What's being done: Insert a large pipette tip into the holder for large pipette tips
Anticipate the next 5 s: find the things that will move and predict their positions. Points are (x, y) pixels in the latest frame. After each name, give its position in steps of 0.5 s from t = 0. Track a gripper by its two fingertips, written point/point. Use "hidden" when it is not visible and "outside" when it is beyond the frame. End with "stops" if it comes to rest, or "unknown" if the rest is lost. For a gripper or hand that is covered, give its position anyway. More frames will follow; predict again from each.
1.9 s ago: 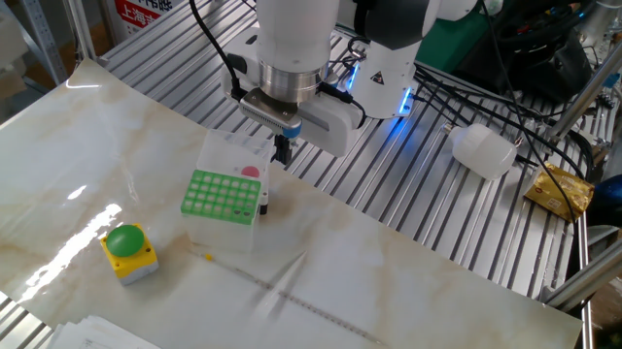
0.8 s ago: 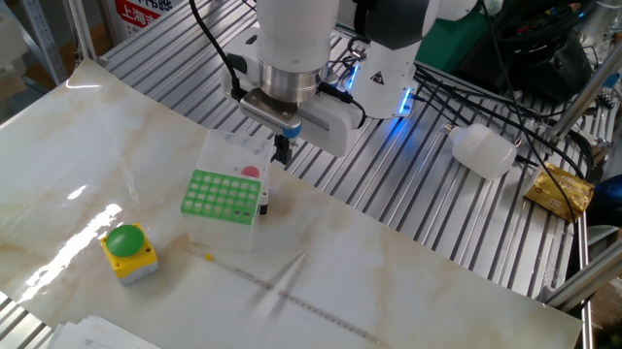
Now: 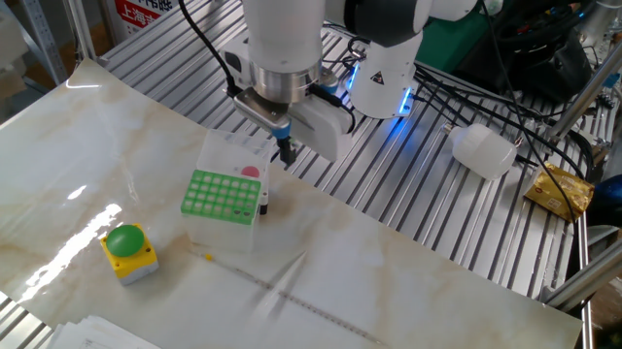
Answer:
gripper: (288, 162)/(288, 162) (301, 169)/(301, 169) (306, 183)/(306, 183) (302, 204)/(302, 204) (301, 213)/(301, 213) (301, 212)/(301, 212) (302, 211)/(302, 211) (300, 217)/(300, 217) (292, 233)/(292, 233) (284, 258)/(284, 258) (281, 273)/(281, 273)

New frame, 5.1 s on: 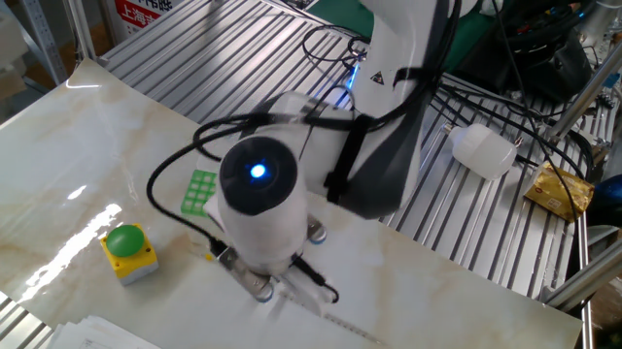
gripper: (278, 276)/(278, 276) (268, 284)/(268, 284) (269, 290)/(269, 290) (271, 294)/(271, 294) (271, 295)/(271, 295) (271, 295)/(271, 295) (271, 295)/(271, 295) (271, 295)/(271, 295) (271, 295)/(271, 295) (271, 295)/(271, 295) (253, 283)/(288, 311)

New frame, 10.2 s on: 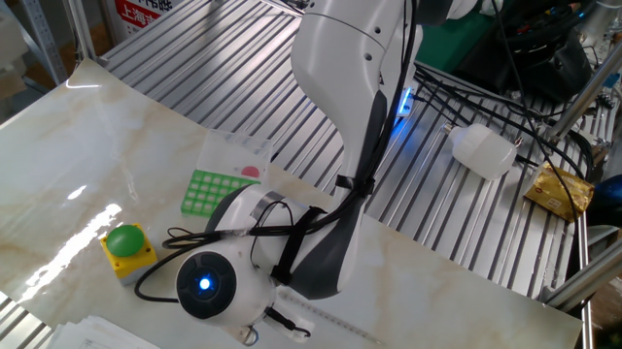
large clear pipette tip: hidden hidden hidden hidden hidden hidden hidden hidden hidden (196, 194) (185, 189)
gripper: (264, 296)/(276, 304) (270, 295)/(273, 297) (271, 285)/(275, 288) (270, 275)/(274, 278) (265, 259)/(269, 262) (251, 238)/(254, 242) (230, 220)/(234, 224) (206, 207)/(210, 211) (182, 196)/(186, 200) (173, 195)/(177, 198) (158, 187)/(162, 191)

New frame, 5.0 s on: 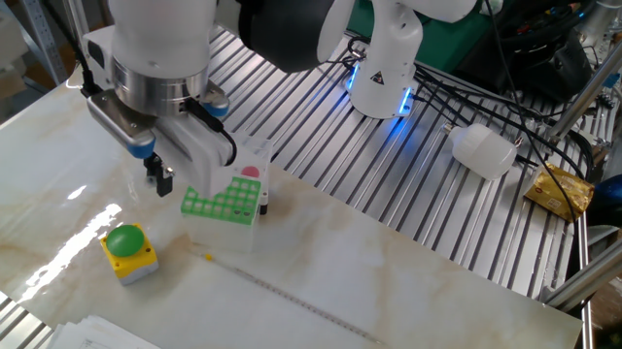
large clear pipette tip: (185, 189) (185, 188) (184, 189) (183, 190) (181, 190) (178, 181) (175, 161) (178, 156) (181, 152) (184, 159) (187, 166)
gripper: (158, 187)/(162, 191) (158, 186)/(161, 189) (158, 186)/(162, 190) (156, 187)/(159, 191) (155, 186)/(159, 190) (150, 176)/(153, 180) (148, 153)/(152, 157) (149, 143)/(152, 147) (153, 144)/(156, 148) (158, 148)/(161, 152) (162, 157)/(164, 161)

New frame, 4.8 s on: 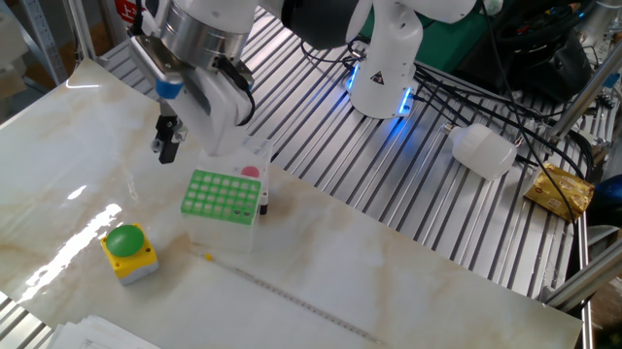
large clear pipette tip: (187, 165) (187, 168) (189, 170) (191, 173) (193, 177) (192, 179) (191, 182) (193, 185) (195, 185) stops
gripper: (162, 156)/(164, 160) (162, 159)/(165, 163) (164, 160)/(166, 164) (168, 164)/(171, 168) (170, 170)/(173, 174) (169, 172)/(172, 176) (169, 177)/(172, 180) (174, 178)/(176, 182) (176, 178)/(178, 182) (178, 181)/(181, 184) (180, 181)/(182, 185)

